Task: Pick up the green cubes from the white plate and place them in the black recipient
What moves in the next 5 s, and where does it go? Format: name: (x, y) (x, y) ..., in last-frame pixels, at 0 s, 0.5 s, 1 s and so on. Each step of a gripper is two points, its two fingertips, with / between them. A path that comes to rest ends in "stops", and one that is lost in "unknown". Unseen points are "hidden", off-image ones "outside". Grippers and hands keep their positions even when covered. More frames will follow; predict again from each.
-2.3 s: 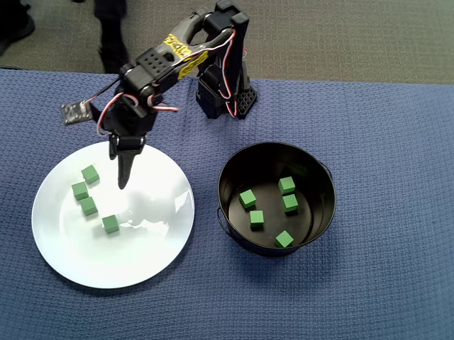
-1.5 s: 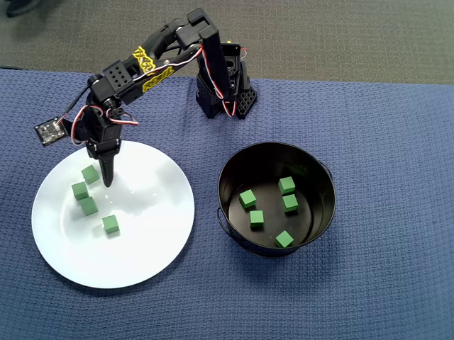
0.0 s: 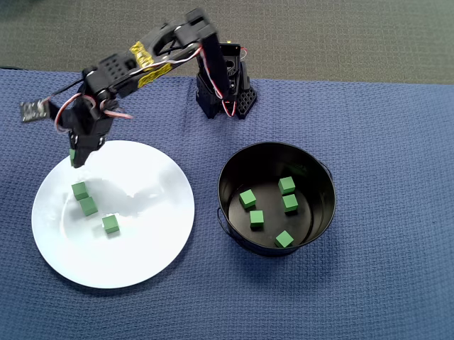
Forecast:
green cube: (77, 157) (164, 163) (241, 173) (275, 196) (287, 220) stops
gripper: (72, 158)/(73, 160) (148, 164)/(147, 165) (250, 174)/(250, 176) (268, 178)/(277, 197) (163, 177)/(165, 192) (108, 183)/(102, 196) (106, 202)/(109, 218) (104, 209)/(110, 225) (103, 215)/(108, 230) (112, 223)/(117, 237) (108, 223)/(113, 236)

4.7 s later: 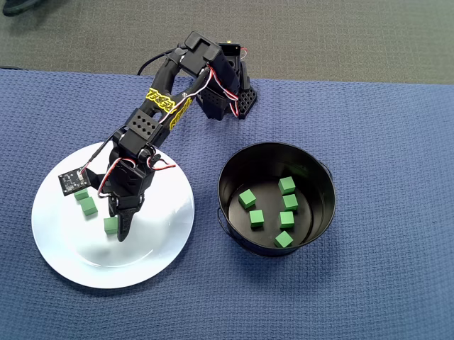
green cube: (287, 220) (287, 220) (287, 220) (287, 220) (287, 220) (288, 220) (291, 221) (295, 222) (299, 222) stops
green cube: (111, 225) (111, 224) (110, 223) (115, 199) (159, 170) (254, 189) (275, 210) (273, 209) stops
green cube: (257, 218) (257, 218) (257, 218) (257, 218) (257, 218) (257, 218) (254, 219) (249, 219) (243, 220) stops
gripper: (112, 223)/(117, 236) (109, 223)/(113, 236) (109, 223)/(110, 225) (103, 202)/(103, 204) (164, 172)/(164, 174) (275, 179)/(276, 181) (264, 184)/(280, 203) (121, 182)/(121, 200) (107, 187)/(107, 208) (97, 194)/(103, 214) (93, 200)/(98, 219)

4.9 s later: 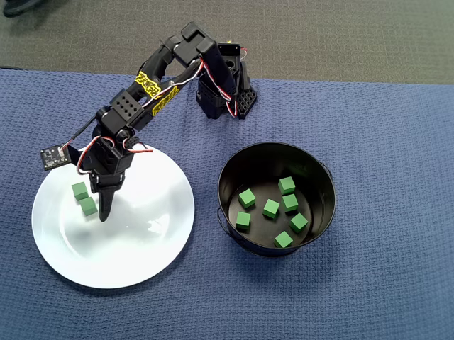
green cube: (88, 206) (88, 206) (88, 206) (88, 205) (92, 189) (131, 187) (190, 200) (250, 213) stops
gripper: (93, 198)/(99, 217) (83, 202)/(87, 221) (81, 203)/(85, 220) (81, 203)/(82, 205) (82, 191)/(81, 193) (150, 176)/(149, 178) (259, 178)/(260, 180) (243, 183)/(255, 203) (93, 181)/(100, 203) (78, 177)/(86, 196) (82, 179)/(90, 196)

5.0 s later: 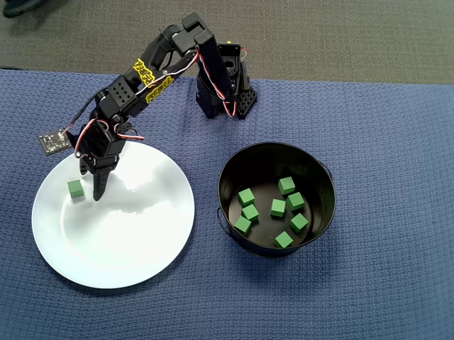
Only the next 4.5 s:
green cube: (75, 188) (74, 186) (74, 184) (77, 180) (94, 169) (177, 168) (242, 168) (261, 201) (262, 209) (262, 209)
gripper: (82, 179)/(90, 196) (72, 179)/(80, 195) (68, 185)/(72, 194) (64, 185)/(64, 187) (91, 171)/(91, 173) (175, 169)/(175, 171) (249, 168)/(249, 170) (256, 172)/(265, 191) (246, 168)/(251, 180) (219, 153)/(220, 157)

